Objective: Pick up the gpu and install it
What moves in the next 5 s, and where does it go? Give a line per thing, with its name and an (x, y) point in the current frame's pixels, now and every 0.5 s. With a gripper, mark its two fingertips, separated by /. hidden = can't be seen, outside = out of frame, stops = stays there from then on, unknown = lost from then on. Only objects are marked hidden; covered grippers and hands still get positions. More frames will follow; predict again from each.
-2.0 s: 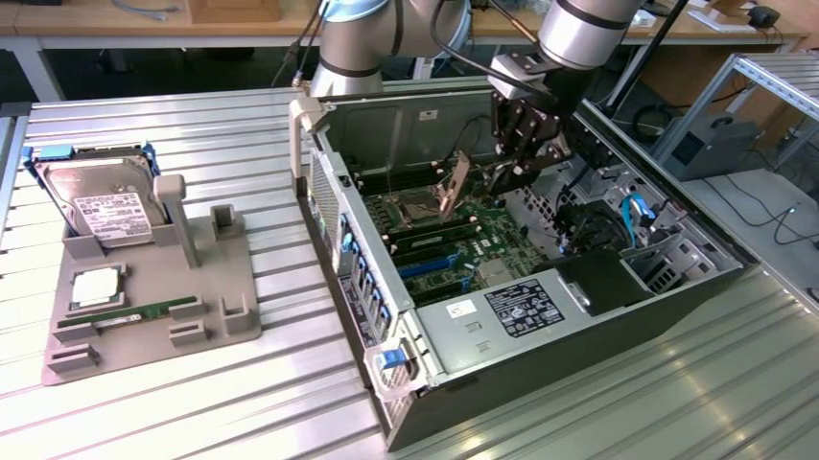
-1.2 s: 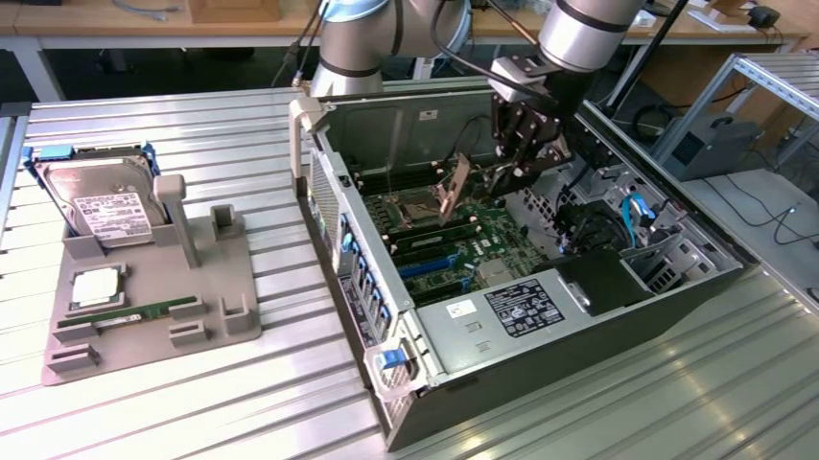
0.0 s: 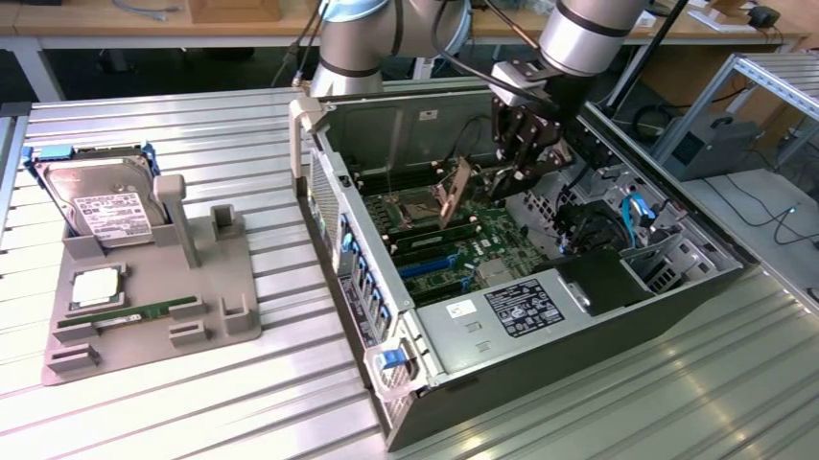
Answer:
graphics card with metal bracket: (479, 188) (479, 189) (478, 190) (475, 191) (472, 193) (468, 195) (465, 197) (462, 199) (460, 201) stops
gripper: (500, 176)/(508, 185) (501, 177)/(508, 186) (501, 178)/(508, 187) (500, 179)/(507, 188) (494, 182)/(502, 191) (490, 184)/(498, 193) (487, 186)/(495, 195) (485, 187)/(492, 197) (483, 189)/(490, 199) stops

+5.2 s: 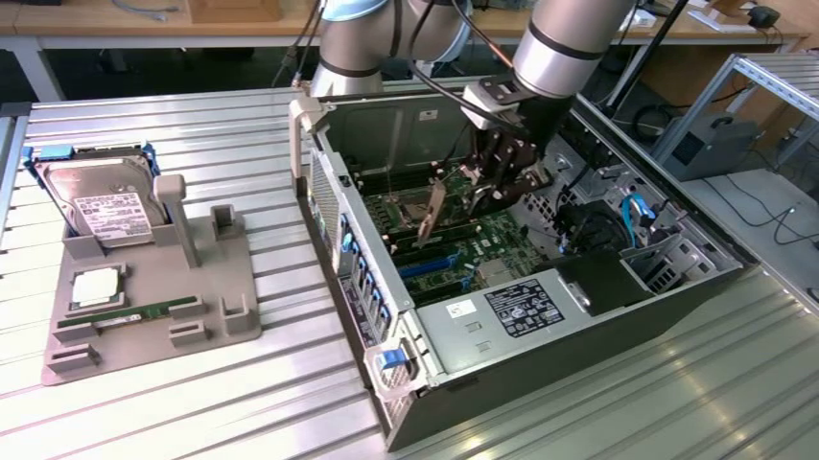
graphics card with metal bracket: (457, 207) (459, 211) (462, 217) (464, 222) (465, 225) (464, 226) (462, 227) stops
gripper: (480, 194)/(487, 203) (482, 199)/(489, 209) (485, 205)/(493, 215) (487, 209)/(495, 219) (489, 213)/(496, 223) (486, 214)/(494, 223) (484, 215)/(492, 225) stops

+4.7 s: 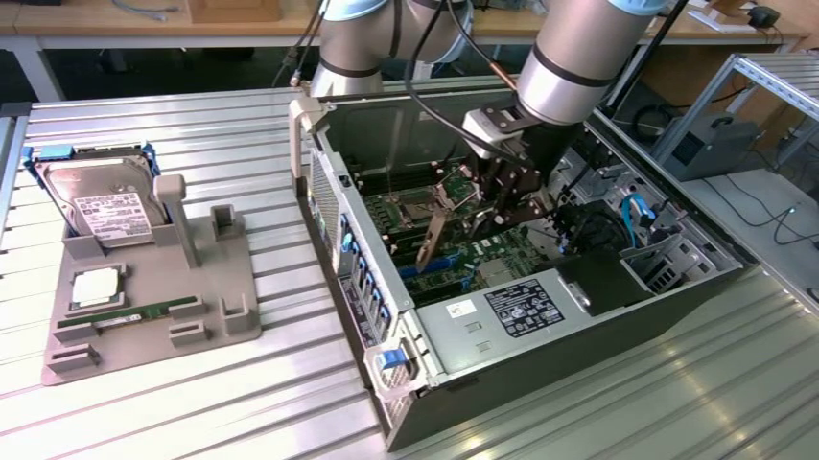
graphics card with metal bracket: (459, 230) (458, 231) (457, 232) (455, 233) (454, 234) (453, 236) (449, 237) (442, 239) (434, 241) (425, 246) (419, 249)
gripper: (481, 217)/(489, 227) (480, 218)/(488, 228) (479, 219)/(487, 229) (478, 220)/(486, 230) (477, 221)/(485, 231) (477, 223)/(485, 233) (476, 224)/(483, 234) (469, 226)/(475, 236) (460, 228)/(466, 238) (449, 234)/(455, 244) (444, 237)/(450, 248)

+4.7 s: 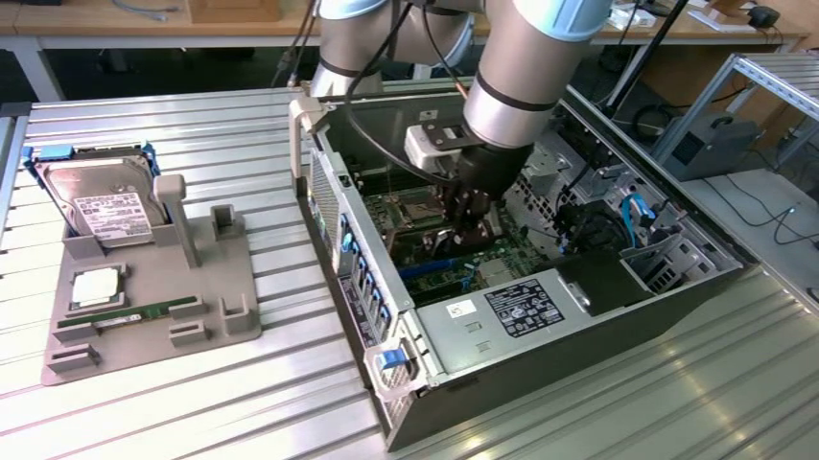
gripper: (446, 236)/(452, 247) (442, 238)/(448, 249) (436, 240)/(441, 251) (435, 243)/(440, 254) (434, 243)/(439, 254) (433, 244)/(438, 255) stops

